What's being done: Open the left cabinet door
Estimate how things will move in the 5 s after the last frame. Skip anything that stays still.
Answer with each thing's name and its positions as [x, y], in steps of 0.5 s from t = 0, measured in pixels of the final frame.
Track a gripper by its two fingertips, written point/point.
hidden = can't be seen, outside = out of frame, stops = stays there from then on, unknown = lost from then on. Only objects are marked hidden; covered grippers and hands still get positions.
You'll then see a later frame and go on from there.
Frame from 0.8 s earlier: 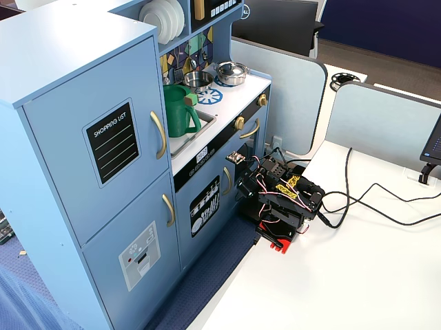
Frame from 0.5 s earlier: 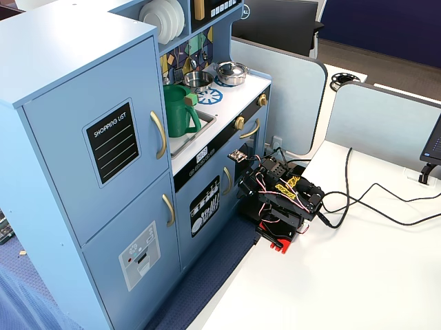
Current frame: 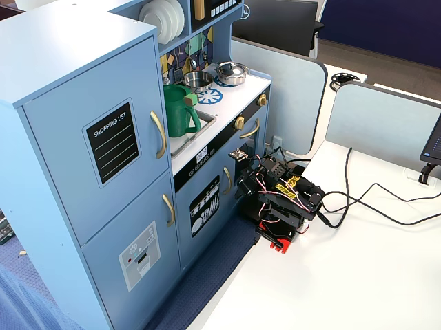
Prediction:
blue cabinet door with shopping list: [107, 138] [107, 138] [107, 138] [107, 138] [107, 138] [116, 144] [120, 146] [121, 146] [122, 148] [130, 159] [132, 166]
black robot gripper: [235, 198]/[237, 195] [209, 184]/[212, 181] [181, 153]/[185, 145] [171, 148]/[174, 137] [162, 150]/[166, 137] [168, 169]/[166, 154] [187, 164]/[184, 149] [182, 156]/[183, 143] [175, 159]/[177, 146] [184, 191]/[182, 176] [195, 198]/[193, 185]

